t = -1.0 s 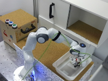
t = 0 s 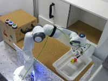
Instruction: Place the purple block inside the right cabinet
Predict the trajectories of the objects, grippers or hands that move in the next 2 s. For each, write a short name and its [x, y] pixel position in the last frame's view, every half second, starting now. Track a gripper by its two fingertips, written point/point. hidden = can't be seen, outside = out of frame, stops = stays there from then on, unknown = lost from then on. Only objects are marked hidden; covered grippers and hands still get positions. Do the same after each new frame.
purple block: [81, 52] [82, 45] [83, 37] [82, 34] [82, 34]
gripper: [84, 53]/[83, 51] [83, 41]/[82, 39] [82, 34]/[80, 32] [81, 31]/[79, 30] [81, 31]/[79, 29]

